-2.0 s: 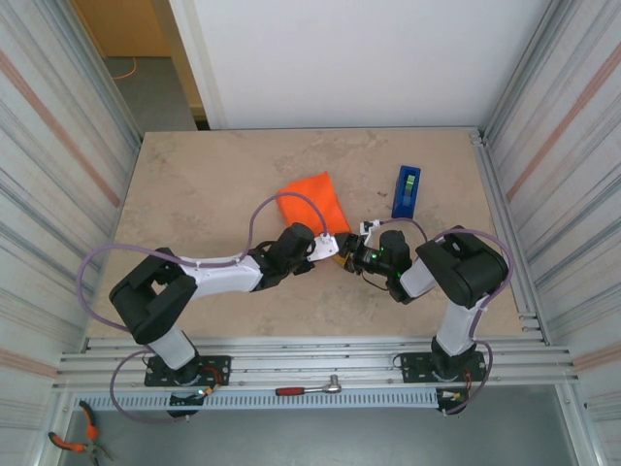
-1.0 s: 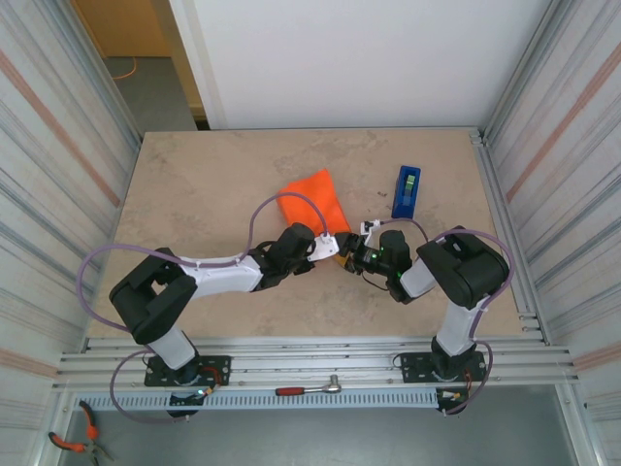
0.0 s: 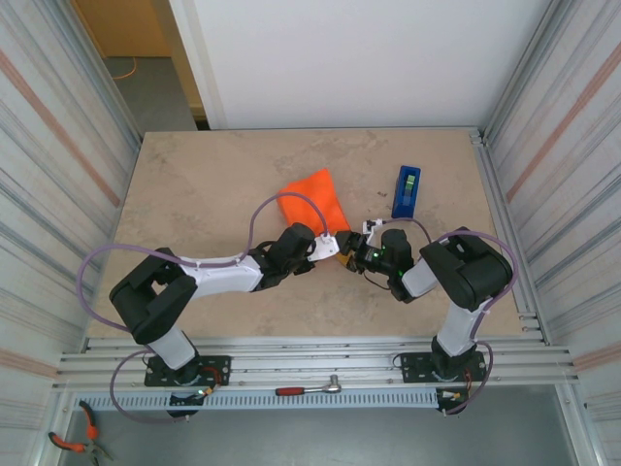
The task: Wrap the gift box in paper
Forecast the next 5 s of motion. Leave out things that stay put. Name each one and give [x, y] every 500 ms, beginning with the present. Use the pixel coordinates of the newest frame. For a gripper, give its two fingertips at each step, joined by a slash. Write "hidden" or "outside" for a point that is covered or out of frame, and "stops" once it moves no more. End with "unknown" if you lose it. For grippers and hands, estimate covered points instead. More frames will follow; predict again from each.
robot's right gripper: [328, 238]/[332, 247] [330, 239]/[335, 249] [339, 243]/[343, 253] [338, 254]/[338, 254] [331, 256]/[331, 257] [325, 245]/[325, 245] [327, 243]/[327, 243] [326, 241]/[326, 241] [326, 237]/[326, 237] [337, 244]/[338, 244] [333, 258]/[333, 258]

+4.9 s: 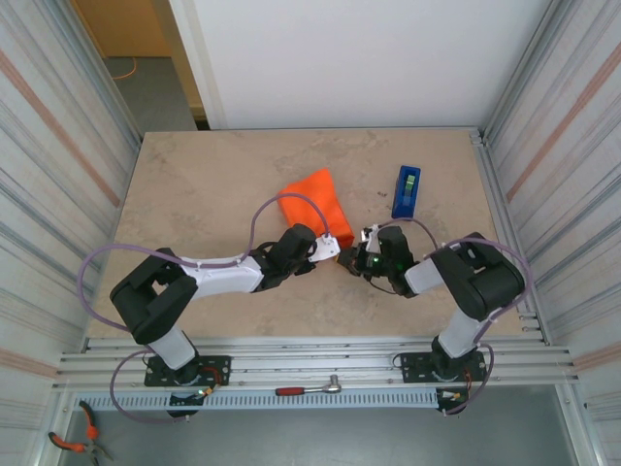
orange paper-wrapped gift box: [315, 215] [315, 216] [314, 217] [314, 217] [314, 217] [314, 217] [314, 217] [314, 217] [314, 217] [310, 220] [311, 228]
robot's left gripper: [313, 239]/[316, 248] [313, 239]/[316, 248] [300, 222]/[310, 241] [305, 194]/[319, 210] [314, 214]/[325, 229] [313, 215]/[325, 230] [285, 181]/[308, 197] [259, 198]/[287, 209] [260, 201]/[287, 201] [278, 207]/[301, 205] [279, 216]/[302, 214]
robot's right gripper: [334, 257]/[334, 257] [329, 250]/[329, 250] [333, 253]/[333, 253] [328, 249]/[329, 249] [320, 244]/[320, 244] [340, 244]/[340, 245] [327, 235]/[327, 235] [322, 238]/[322, 238] [349, 195]/[358, 204] [330, 214]/[338, 224] [334, 228]/[343, 239]

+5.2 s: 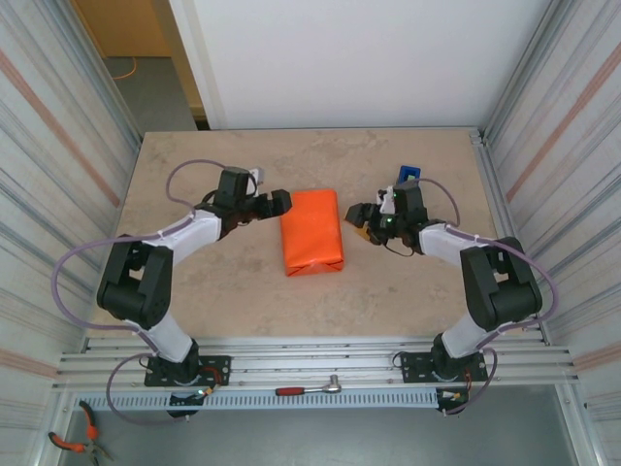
orange paper-wrapped gift box: [311, 232] [311, 232] [311, 232] [313, 233] [319, 235] [324, 221] [320, 227] [315, 236] [310, 240] stops
robot's left gripper: [265, 206]/[289, 201] [274, 210]/[298, 202] [284, 209]/[302, 203] [289, 209]/[304, 204] [300, 205]/[301, 205] [310, 177]/[310, 177] [300, 198]/[300, 198] [296, 213]/[297, 213] [254, 203]/[279, 209] [245, 189]/[273, 190] [259, 197]/[284, 200]
robot's right gripper: [344, 217]/[355, 228] [359, 217]/[373, 225] [355, 218]/[379, 232] [353, 227]/[375, 240] [352, 228]/[374, 242] [356, 209]/[376, 222] [360, 212]/[378, 222] [337, 227]/[359, 231] [329, 229]/[351, 231] [338, 197]/[360, 202] [338, 216]/[357, 219]

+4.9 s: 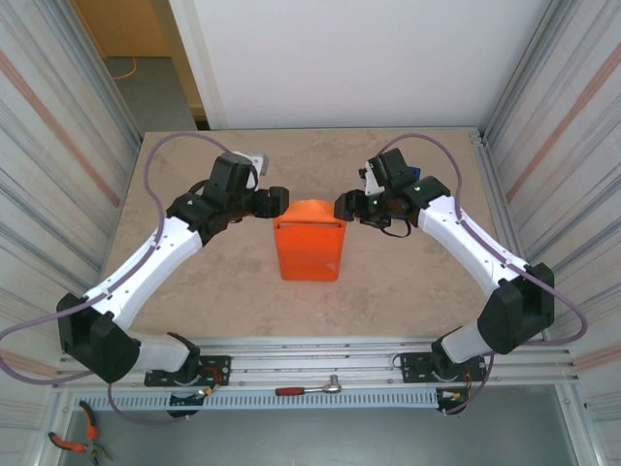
orange paper-wrapped gift box: [310, 240] [310, 240] [312, 234] [314, 229] [315, 223] stops
robot's left gripper: [258, 194]/[284, 197] [272, 205]/[285, 207] [286, 197]/[287, 197] [269, 186]/[294, 190] [249, 177]/[282, 182] [264, 219]/[295, 230] [277, 219]/[308, 232] [283, 204]/[316, 217] [281, 199]/[314, 211] [279, 202]/[312, 212] [278, 203]/[311, 213]
robot's right gripper: [337, 213]/[357, 217] [339, 218]/[355, 221] [344, 205]/[345, 205] [336, 200]/[359, 205] [357, 183]/[386, 193] [362, 192]/[386, 208] [345, 190]/[369, 206] [336, 195]/[360, 210] [339, 193]/[362, 208] [344, 199]/[371, 207] [330, 215]/[363, 218]

